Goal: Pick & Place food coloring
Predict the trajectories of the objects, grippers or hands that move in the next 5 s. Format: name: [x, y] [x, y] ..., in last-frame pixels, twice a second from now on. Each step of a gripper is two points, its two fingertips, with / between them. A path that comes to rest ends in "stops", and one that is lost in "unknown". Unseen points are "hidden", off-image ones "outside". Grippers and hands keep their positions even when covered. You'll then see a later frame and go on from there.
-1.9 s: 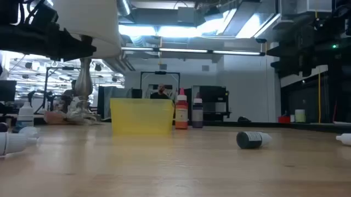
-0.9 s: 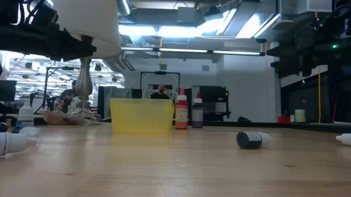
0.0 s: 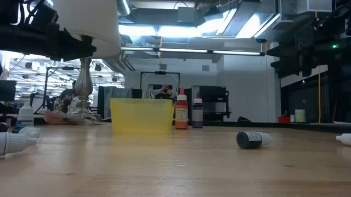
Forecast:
robot's right gripper: [267, 48]/[272, 60] [267, 48]/[272, 60] [267, 48]/[272, 60] [267, 48]/[272, 60] [267, 48]/[273, 61] [267, 48]/[273, 60] [268, 22]/[275, 36] [265, 7]/[276, 23] outside/[260, 19] [241, 1]/[267, 23] [273, 1]/[306, 25]

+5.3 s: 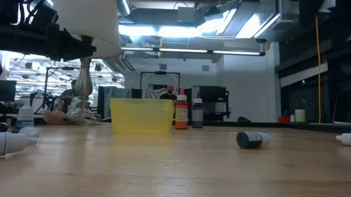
small dropper bottle with white cap: [350, 140] [350, 140] [350, 140] [350, 140] [350, 140] [350, 140] [350, 139] [349, 139] [345, 138] [330, 126] [295, 91]
robot's right gripper: [309, 20]/[344, 38] [350, 75]/outside [349, 116]/outside outside outside outside outside outside outside [343, 121]/outside [301, 83]/[305, 88]

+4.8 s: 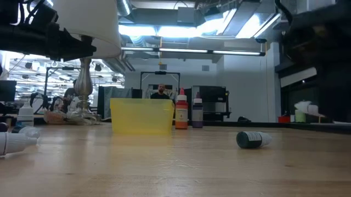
small dropper bottle with white cap: [314, 110] [267, 63] [233, 24] hidden hidden hidden hidden hidden hidden hidden hidden
robot's left gripper: [94, 54]/[97, 50] [94, 54]/[97, 50] [94, 54]/[97, 50] [94, 54]/[97, 50] [94, 56]/[97, 47] [96, 24]/[88, 9] outside outside outside outside outside
robot's right gripper: [323, 103]/[329, 107] [265, 50]/[267, 57] outside outside outside outside outside outside outside outside outside

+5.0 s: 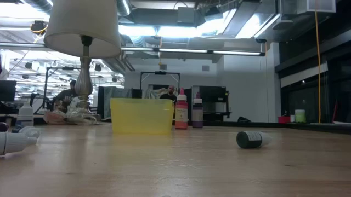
small dropper bottle with white cap: hidden hidden hidden hidden hidden [142, 38] [136, 73] [139, 91] [137, 109] [136, 117] [132, 120]
robot's left gripper: outside outside outside outside outside [144, 43]/[145, 41] [137, 77]/[140, 76] [142, 89]/[146, 88] [138, 109]/[142, 109] [137, 113]/[140, 113] [130, 116]/[132, 116]

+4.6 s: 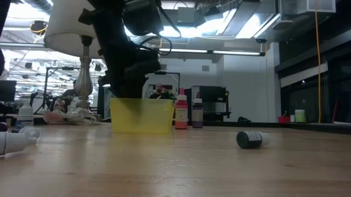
small dropper bottle with white cap: [135, 118] [131, 120] [127, 123] [125, 123] stops
yellow plastic container: [142, 116] [139, 116] [136, 116] stops
robot's left gripper: [137, 113]/[139, 114] [130, 116]/[132, 116] [128, 117]/[132, 117] [130, 106]/[136, 105] [138, 70]/[147, 59] [150, 6]/outside outside outside stops

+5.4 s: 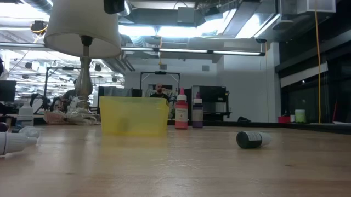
robot's right gripper: outside outside/[256, 0] [189, 53]/[226, 61] [163, 47]/[197, 60] [167, 50]/[194, 59] [177, 61]/[203, 69] [215, 88]/[254, 88] [235, 117]/[280, 117] [235, 128]/[277, 130] [230, 135]/[272, 138] [218, 136]/[262, 140]

